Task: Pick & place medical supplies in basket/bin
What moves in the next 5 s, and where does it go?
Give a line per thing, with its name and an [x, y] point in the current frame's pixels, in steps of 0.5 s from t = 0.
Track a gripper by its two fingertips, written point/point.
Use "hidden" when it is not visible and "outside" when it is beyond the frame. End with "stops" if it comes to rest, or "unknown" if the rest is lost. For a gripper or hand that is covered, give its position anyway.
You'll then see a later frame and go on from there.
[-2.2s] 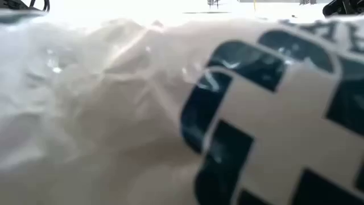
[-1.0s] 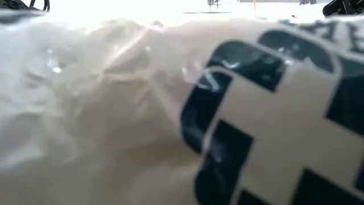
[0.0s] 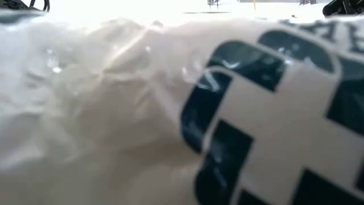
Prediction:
right gripper: outside outside outside outside outside outside outside outside outside [191, 26]/[208, 28] [218, 34]/[238, 35]

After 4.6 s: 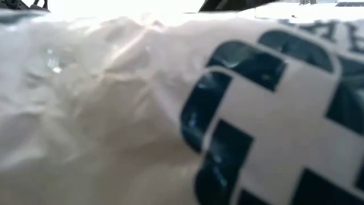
right gripper: [191, 26]/[208, 28] [225, 36]/[246, 37] [237, 33]/[258, 35] [234, 22]/[252, 27] [224, 9]/[243, 12] outside [287, 20]/[296, 14] [287, 20]/[297, 16] outside [173, 17]/[188, 20] [197, 15]/[210, 22]

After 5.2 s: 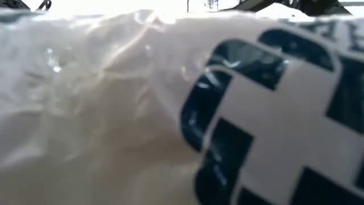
white plastic bag with teal logo: [182, 110] [184, 116] [186, 117] stops
right gripper: [213, 14]/[225, 23] outside outside [210, 16]/[222, 23] [185, 17]/[196, 20] outside [265, 9]/[277, 33] [275, 26]/[284, 35] [278, 31]/[285, 34] outside outside

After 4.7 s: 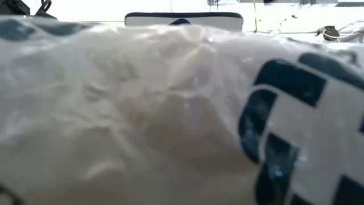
white plastic bag with teal logo: [188, 118] [188, 118] [188, 118] [188, 118] [188, 118] [188, 118] [184, 113] [180, 106] stops
small white packet: hidden hidden hidden hidden hidden hidden hidden [257, 8] [261, 6] [280, 6] [280, 7]
right gripper: outside [254, 6]/[257, 2] [264, 18]/[263, 4] [281, 39]/[272, 8] [268, 45]/[270, 27] [249, 48]/[265, 50] [238, 29]/[270, 34] [230, 6]/[276, 9] [273, 8]/[278, 11] [286, 9]/[290, 11] [282, 2]/[291, 12]

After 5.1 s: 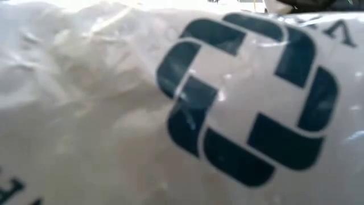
right gripper: [278, 1]/[287, 13] outside outside [225, 9]/[239, 14] [227, 11]/[242, 17] [228, 13]/[242, 19] [228, 11]/[243, 17] [223, 12]/[241, 18] [198, 14]/[219, 19] [209, 12]/[227, 17] [238, 8]/[250, 14]

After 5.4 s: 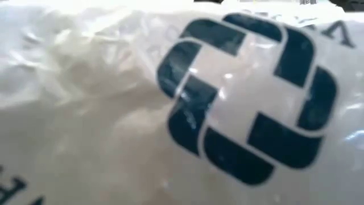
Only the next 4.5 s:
right gripper: outside outside [272, 13]/[280, 11] [278, 14]/[287, 16] [288, 18]/[297, 22] [288, 18]/[297, 22] [284, 16]/[292, 21] stops

